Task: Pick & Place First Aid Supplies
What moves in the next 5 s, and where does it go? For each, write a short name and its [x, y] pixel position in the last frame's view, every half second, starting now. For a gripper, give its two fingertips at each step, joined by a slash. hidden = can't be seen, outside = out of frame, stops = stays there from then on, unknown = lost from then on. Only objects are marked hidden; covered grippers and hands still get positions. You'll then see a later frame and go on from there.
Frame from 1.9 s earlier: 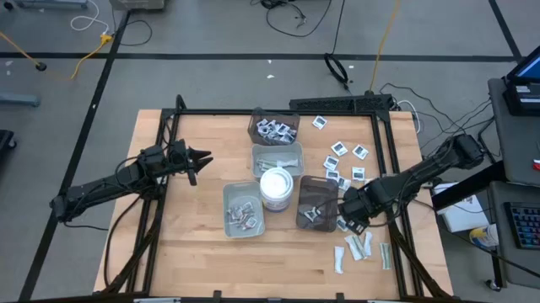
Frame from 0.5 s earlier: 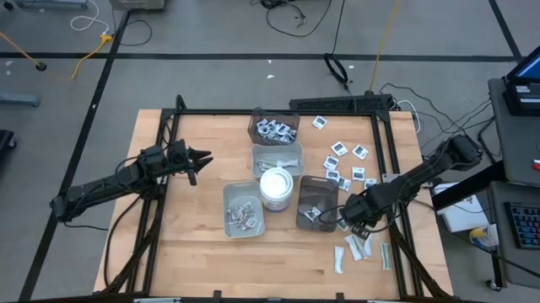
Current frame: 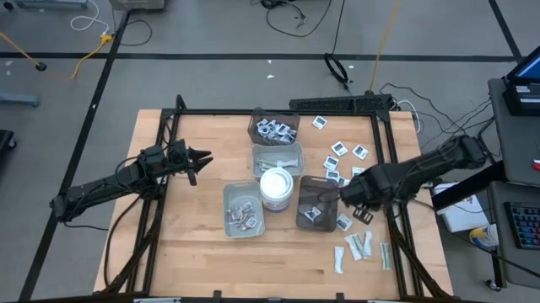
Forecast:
robot's right gripper: [374, 202]/[374, 202] [354, 184]/[354, 184] [320, 158]/[320, 158] [301, 151]/[301, 151] [293, 156]/[293, 156] [290, 159]/[292, 152] [293, 146]/[300, 142] [301, 153]/[310, 150] [329, 190]/[340, 188] [355, 223]/[365, 221] [361, 235]/[371, 234]

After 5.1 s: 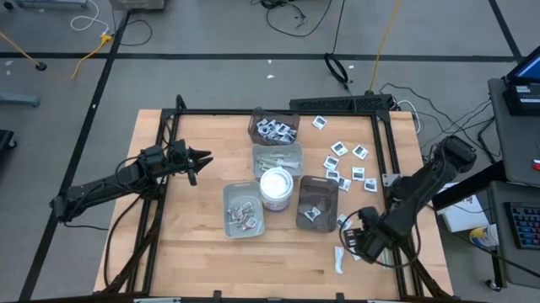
robot's right gripper: [358, 238]/[368, 237] [356, 241]/[366, 240] [360, 243]/[370, 242] [362, 243]/[370, 242] [368, 240]/[368, 240] [375, 226]/[375, 226] [374, 211]/[374, 211] [341, 180]/[341, 180] [295, 150]/[295, 150] [282, 154]/[282, 154] [283, 157]/[285, 151]

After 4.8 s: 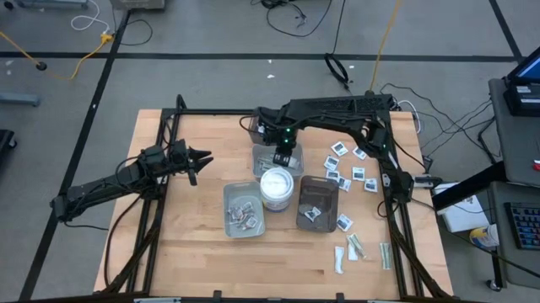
robot's right gripper: [283, 156]/[284, 153] [280, 150]/[285, 141] [298, 148]/[308, 144] [319, 177]/[329, 174] [340, 218]/[350, 213] [360, 243]/[370, 236] [360, 251]/[368, 244] [359, 253]/[366, 247] [361, 250]/[361, 249] [371, 226]/[371, 226] [348, 184]/[348, 184]

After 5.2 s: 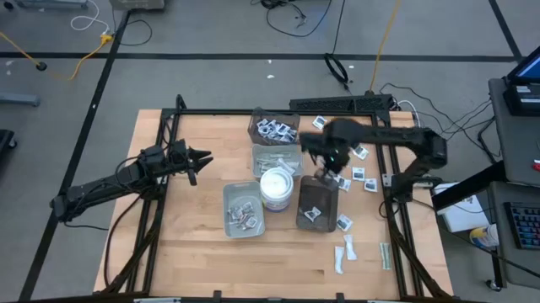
robot's right gripper: [339, 168]/[339, 168] [307, 147]/[307, 147] [291, 160]/[291, 159] [288, 163]/[293, 155] [293, 157]/[303, 152] [302, 172]/[313, 169] [332, 207]/[344, 205] [350, 234]/[363, 233] [347, 247]/[358, 245] [352, 246]/[358, 245] [354, 243]/[354, 243]

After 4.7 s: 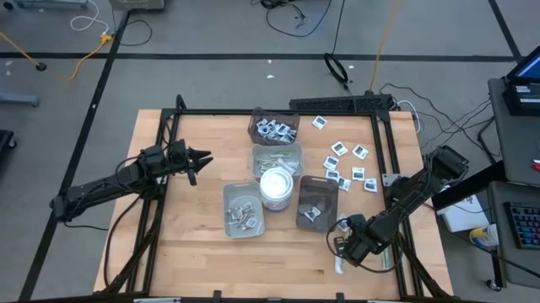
robot's right gripper: [354, 247]/[354, 246] [359, 236]/[359, 236] [369, 203]/[369, 203] [345, 179]/[345, 179] [303, 154]/[303, 154] [292, 156]/[292, 156] [289, 160]/[290, 155] [289, 155]/[297, 151] [308, 172]/[318, 172] [321, 207]/[330, 206] [337, 240]/[348, 239]

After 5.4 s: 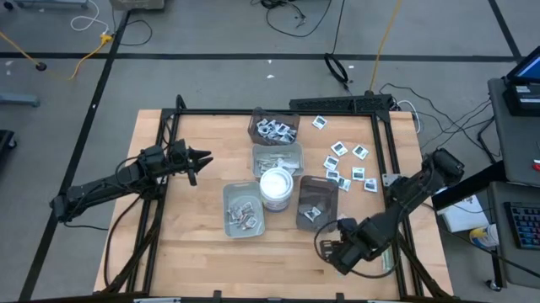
robot's right gripper: [337, 254]/[347, 254] [333, 268]/[343, 267] [337, 268]/[338, 268] [353, 250]/[353, 250] [367, 214]/[367, 214] [344, 188]/[344, 188] [320, 164]/[320, 164] [293, 157]/[293, 157] [289, 161]/[289, 160] [288, 155]/[293, 148] [306, 152]/[313, 148]

